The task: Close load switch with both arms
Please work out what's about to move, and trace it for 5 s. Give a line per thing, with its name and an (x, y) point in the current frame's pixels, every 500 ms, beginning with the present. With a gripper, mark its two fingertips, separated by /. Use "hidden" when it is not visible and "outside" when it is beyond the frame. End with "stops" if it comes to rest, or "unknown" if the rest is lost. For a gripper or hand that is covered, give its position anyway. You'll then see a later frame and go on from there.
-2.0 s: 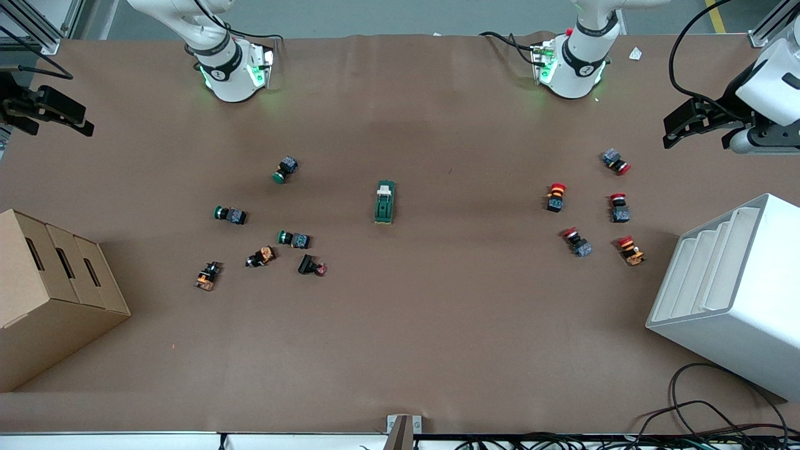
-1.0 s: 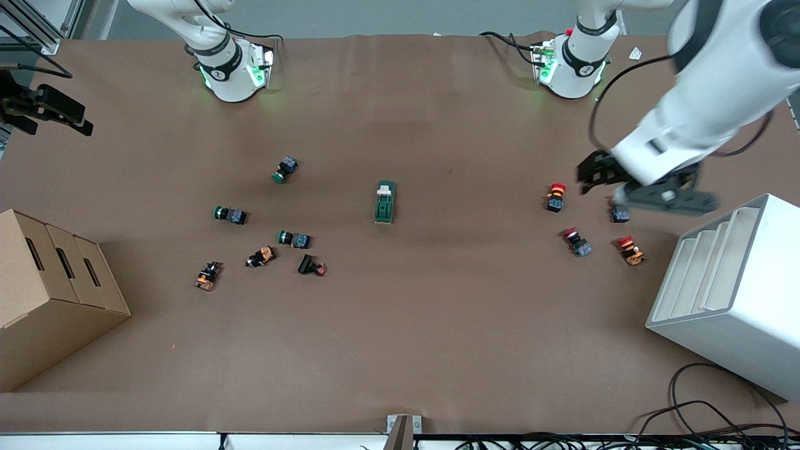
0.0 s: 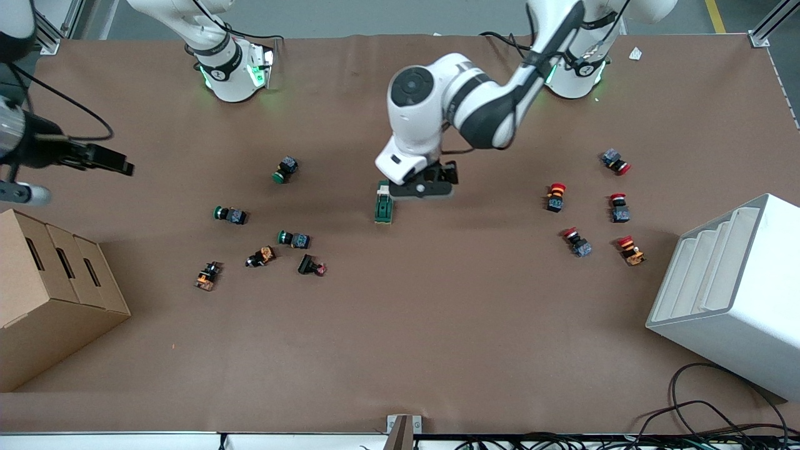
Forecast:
load switch lever with white handle: (385, 193) (385, 193) (385, 193) (385, 193) (385, 193) hidden hidden hidden hidden (384, 204) (383, 210)
robot's left gripper: (405, 191)/(442, 189) (383, 172)/(417, 166) (378, 167)/(409, 162) (369, 175)/(399, 174) (372, 182)/(402, 183) stops
robot's right gripper: (89, 166)/(132, 171) (212, 185)/(245, 203) (286, 198)/(311, 218) (344, 200)/(366, 221) (367, 189)/(389, 208) (378, 184)/(399, 201) (381, 186)/(401, 204) (382, 188)/(402, 206) (381, 201)/(401, 220) (381, 204)/(400, 223) (383, 213)/(402, 233)

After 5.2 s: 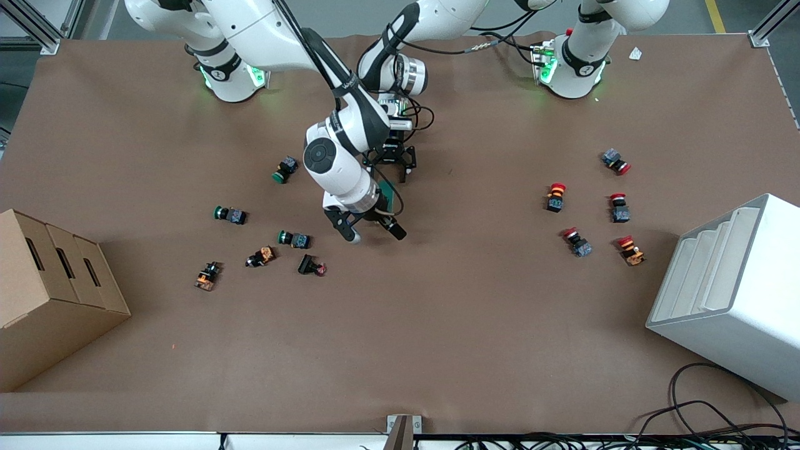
robot's left gripper: (374, 182)/(404, 183) (374, 182)/(404, 183) (371, 183)/(401, 179) (356, 177)/(389, 167) (379, 205)/(415, 188) (449, 235)/(492, 218) (567, 217)/(619, 205) (642, 191)/(701, 188) (687, 176)/(748, 175) (690, 158)/(749, 158) (687, 146)/(745, 147)
robot's right gripper: (383, 216)/(402, 236) (368, 227)/(388, 247) (275, 244)/(304, 258) (147, 231)/(186, 237) (78, 220)/(122, 224) (67, 214)/(114, 216) (68, 210)/(115, 211) (51, 191)/(100, 193) (46, 188)/(96, 190) (50, 186)/(100, 187) (48, 168)/(99, 170)

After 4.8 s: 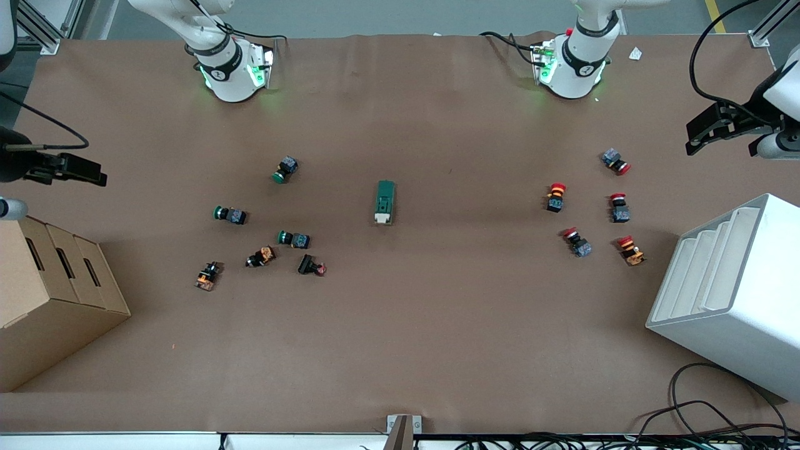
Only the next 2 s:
robot's left gripper: (690, 151)/(750, 151) (685, 144)/(742, 145) (676, 143)/(733, 145) (672, 143)/(726, 146) (671, 134)/(725, 137)
robot's right gripper: (52, 179)/(103, 181) (41, 151)/(93, 153) (21, 131)/(74, 134) (28, 132)/(80, 135) (29, 133)/(81, 136)

